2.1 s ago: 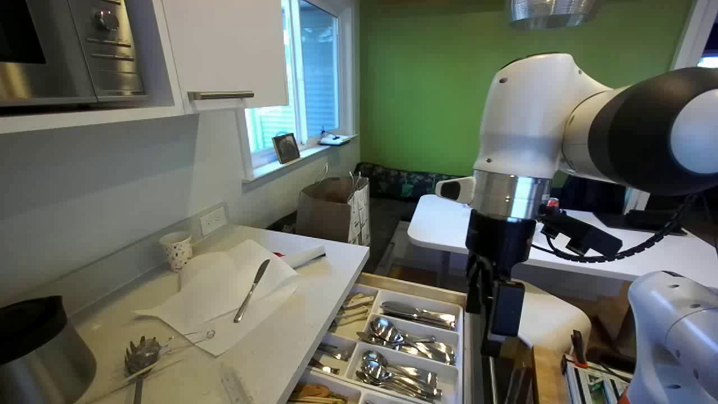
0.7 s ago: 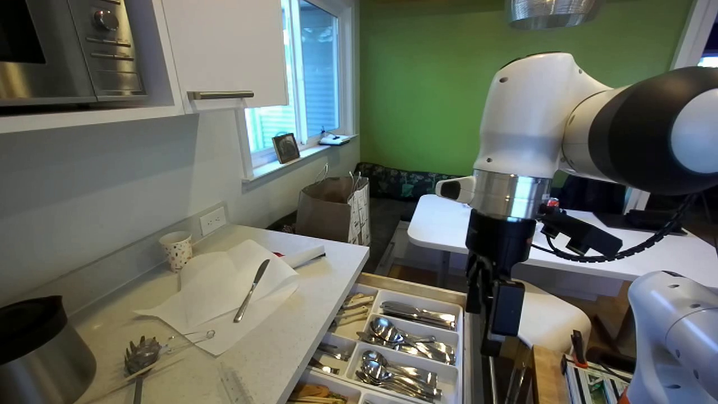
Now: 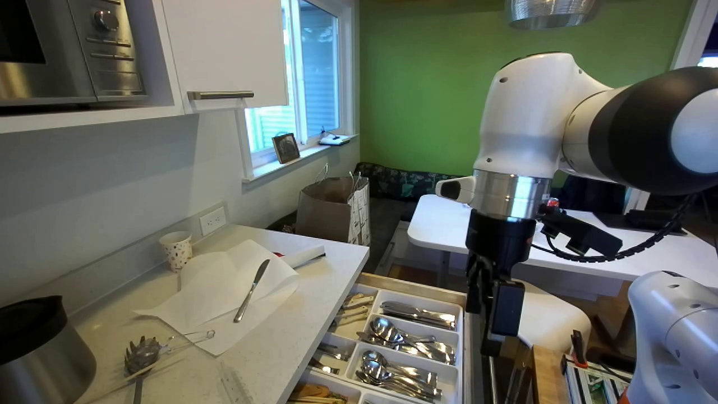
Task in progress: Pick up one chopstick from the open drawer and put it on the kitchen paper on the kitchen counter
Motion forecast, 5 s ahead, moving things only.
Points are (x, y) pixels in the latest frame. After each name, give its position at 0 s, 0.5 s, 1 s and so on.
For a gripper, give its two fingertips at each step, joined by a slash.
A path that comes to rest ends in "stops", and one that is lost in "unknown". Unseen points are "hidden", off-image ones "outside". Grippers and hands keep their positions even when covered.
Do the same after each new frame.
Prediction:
gripper: (470, 312)/(485, 351) (469, 312)/(484, 351) (437, 318)/(452, 357) (401, 329)/(412, 366) (382, 342)/(382, 377) (368, 346)/(362, 384) (356, 355)/(349, 394) (352, 366)/outside (349, 367)/outside (346, 369)/outside (335, 380)/outside

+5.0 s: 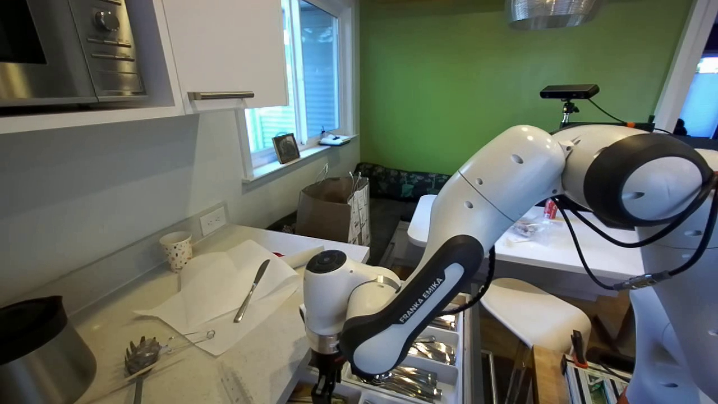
wooden chopstick: hidden hidden hidden hidden hidden hidden hidden (349, 400) (369, 401) (376, 398) (367, 390)
gripper: (335, 380)/outside (327, 396)/(325, 402) (325, 403)/outside outside outside (320, 400)/outside (341, 396)/(340, 399) (367, 391)/(367, 395) (387, 394)/(388, 398) (392, 387)/(394, 390) (388, 386)/(391, 388)

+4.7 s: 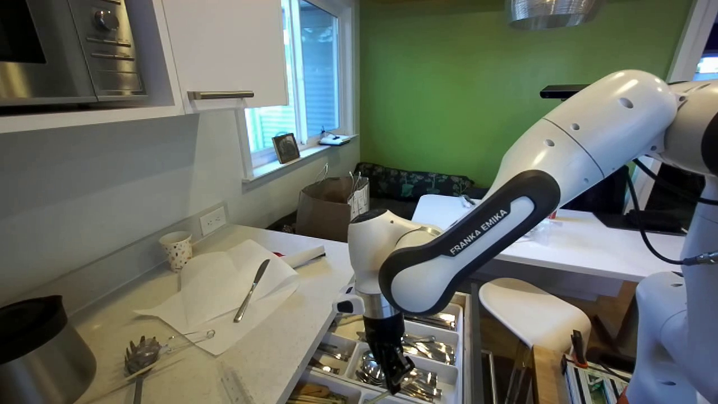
wooden chopstick: (377, 398) (358, 382) (333, 341) (325, 330) (301, 318) (273, 305) (247, 294) (236, 296) (226, 297) (226, 304) (229, 307)
gripper: (393, 387)/(395, 390) (385, 380)/(388, 382) (362, 347)/(363, 348) (345, 335)/(346, 337) (339, 331)/(339, 332) (296, 311)/(295, 312) (257, 303)/(254, 303) (235, 300)/(232, 299) (227, 303)/(224, 302) (229, 310)/(226, 309) (232, 311)/(227, 310)

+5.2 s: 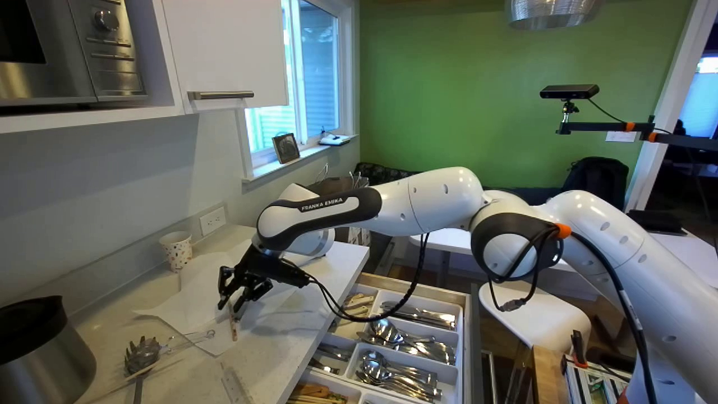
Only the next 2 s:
gripper: (235, 310)/(221, 308) (242, 305)/(210, 304) (255, 301)/(223, 311) (279, 310)/(252, 331) (302, 313)/(277, 338)

